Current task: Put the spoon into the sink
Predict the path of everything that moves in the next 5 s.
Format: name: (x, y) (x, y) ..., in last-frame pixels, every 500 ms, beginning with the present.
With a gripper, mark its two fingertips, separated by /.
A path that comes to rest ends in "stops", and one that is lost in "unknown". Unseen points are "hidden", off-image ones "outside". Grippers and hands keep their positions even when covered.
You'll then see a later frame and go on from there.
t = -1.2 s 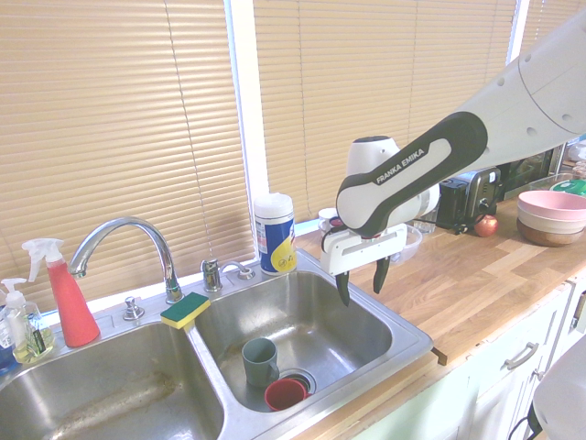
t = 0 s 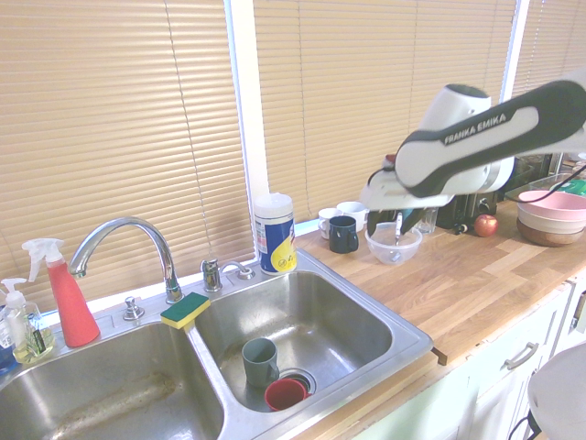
metal spoon: (396, 239) (396, 239) (396, 239) (396, 240) (396, 241) (396, 242) (393, 242) (391, 237) (394, 225) (389, 224) (360, 243)
robot gripper: (370, 236)/(402, 234) (376, 224)/(404, 225) (378, 230)/(406, 233) (381, 234)/(406, 236) (383, 237)/(406, 239) (385, 242)/(402, 242) (387, 243)/(396, 243) (388, 237)/(395, 238) (392, 224)/(398, 224) (385, 220)/(391, 219) (354, 237)/(360, 236)

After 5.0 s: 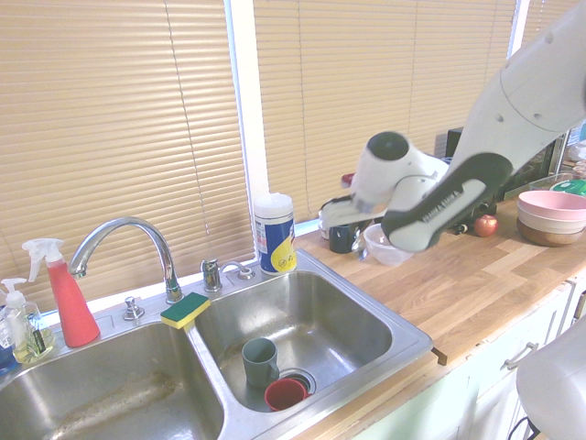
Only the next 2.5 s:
metal spoon: (360, 243) (334, 289) (312, 324) (305, 341) (299, 355) (305, 360)
robot gripper: (354, 237)/(360, 236) (329, 279)/(335, 276) (306, 318)/(312, 316) (299, 337)/(305, 334) (294, 352)/(300, 349) (297, 359)/(306, 354)

